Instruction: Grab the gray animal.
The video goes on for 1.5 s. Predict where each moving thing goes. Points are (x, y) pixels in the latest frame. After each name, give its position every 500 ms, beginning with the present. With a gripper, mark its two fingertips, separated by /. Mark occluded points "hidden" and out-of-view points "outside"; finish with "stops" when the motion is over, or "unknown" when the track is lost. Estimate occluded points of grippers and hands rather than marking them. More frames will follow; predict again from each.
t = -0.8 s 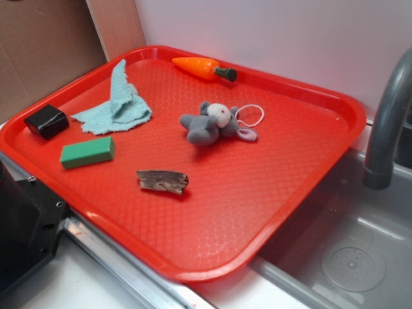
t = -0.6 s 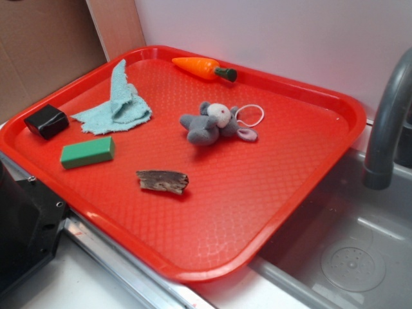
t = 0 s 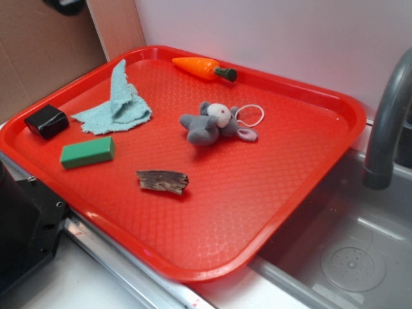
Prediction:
robot's right gripper: outside/(74, 3) (146, 31)/(172, 46) (190, 85)/(211, 101) (207, 122)/(225, 142)

